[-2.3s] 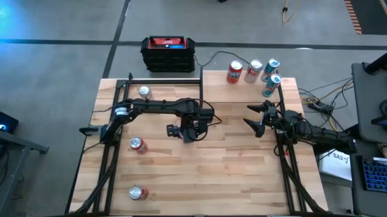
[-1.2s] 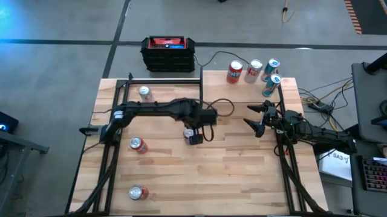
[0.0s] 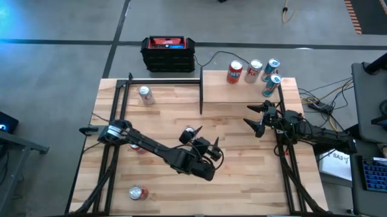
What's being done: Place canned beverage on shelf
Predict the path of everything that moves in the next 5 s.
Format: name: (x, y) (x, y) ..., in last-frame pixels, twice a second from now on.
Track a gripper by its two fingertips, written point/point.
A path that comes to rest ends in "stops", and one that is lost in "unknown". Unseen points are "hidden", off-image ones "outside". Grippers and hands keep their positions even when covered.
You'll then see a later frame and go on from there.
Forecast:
robot's left gripper: (203, 126)/(218, 136) (207, 128)/(223, 137) (204, 133)/(220, 142) (199, 141)/(215, 150) (197, 141)/(212, 149) (189, 132)/(203, 139) (183, 132)/(197, 137) (183, 132)/(196, 138) (182, 130)/(196, 135) (184, 129)/(198, 134) (188, 128)/(198, 132)

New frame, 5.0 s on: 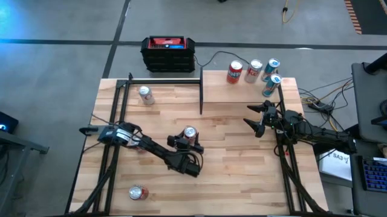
dark red soda can: (190, 136) (195, 136) (206, 127) (217, 109) (221, 94) (217, 87) (211, 83) (196, 80) (192, 84) (190, 119) (190, 129)
robot's left gripper: (188, 128)/(198, 132) (191, 127)/(202, 131) (202, 118)/(214, 122) (214, 99)/(226, 103) (219, 84)/(230, 89) (213, 77)/(224, 82) (209, 72)/(220, 78) (192, 68)/(203, 74) (190, 72)/(200, 78) (195, 80)/(205, 87) (196, 84)/(206, 91)

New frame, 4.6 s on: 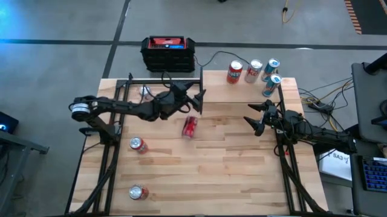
robot's left gripper: (195, 81)/(205, 89) (196, 87)/(206, 94) (184, 106)/(196, 111) (192, 118)/(204, 125) (187, 132)/(200, 133) (181, 136)/(195, 137) (183, 133)/(195, 134) stops

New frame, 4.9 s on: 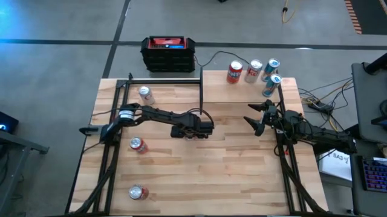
dark red soda can: (190, 130) (191, 129) (194, 133) (194, 142) (193, 147) (194, 149) (197, 151) (198, 151) (199, 151) (201, 150) (217, 159)
robot's left gripper: (185, 134)/(197, 134) (186, 133)/(198, 134) (187, 136)/(198, 136) (185, 145)/(199, 144) (188, 146)/(194, 146) (185, 145)/(196, 147) (189, 147)/(200, 153) (191, 147)/(201, 154) (193, 150)/(205, 157) (192, 150)/(204, 157) (217, 146)/(229, 154)

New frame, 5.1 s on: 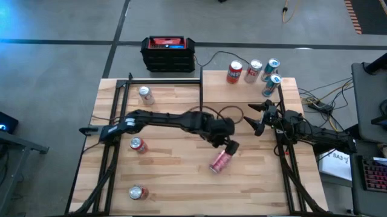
dark red soda can: (221, 161) (238, 175) (253, 188) (263, 196) (269, 201) (269, 200) (264, 196) (259, 191) (253, 186) (246, 180) (238, 172)
robot's left gripper: (223, 144)/(235, 152) (229, 138)/(238, 149) (222, 141)/(231, 151) (206, 140)/(215, 152) (208, 128)/(214, 143) (205, 137)/(208, 150) (180, 128)/(180, 141) (171, 131)/(167, 145) (172, 133)/(169, 147) stops
robot's right gripper: (243, 117)/(247, 106) (243, 117)/(247, 106) (243, 117)/(247, 106) (243, 117)/(247, 106) (243, 117)/(247, 106) (243, 117)/(247, 106) (243, 117)/(247, 106) (243, 117)/(247, 106) (243, 117)/(247, 106) (242, 128)/(243, 121) (246, 132)/(250, 123)

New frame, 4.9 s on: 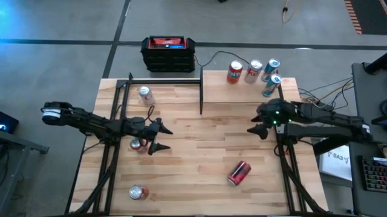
dark red soda can: (239, 173) (231, 166) (223, 159) hidden hidden hidden (214, 157) (214, 156) (202, 156) (189, 156) (180, 156)
robot's left gripper: (173, 134)/(171, 147) (165, 132)/(162, 145) (162, 128)/(158, 142) (161, 127)/(157, 141) (161, 127)/(157, 141) (162, 127)/(158, 142) (163, 128)/(159, 142) (163, 129)/(160, 143) (164, 130)/(161, 144) stops
robot's right gripper: (245, 130)/(248, 122) (247, 150)/(245, 137) (234, 157)/(226, 144) (225, 165)/(215, 154) (220, 167)/(210, 157) (215, 168)/(208, 156) (211, 169)/(206, 156) (209, 169)/(206, 156) (208, 168)/(205, 157) (187, 166)/(185, 154) (174, 154)/(174, 142)

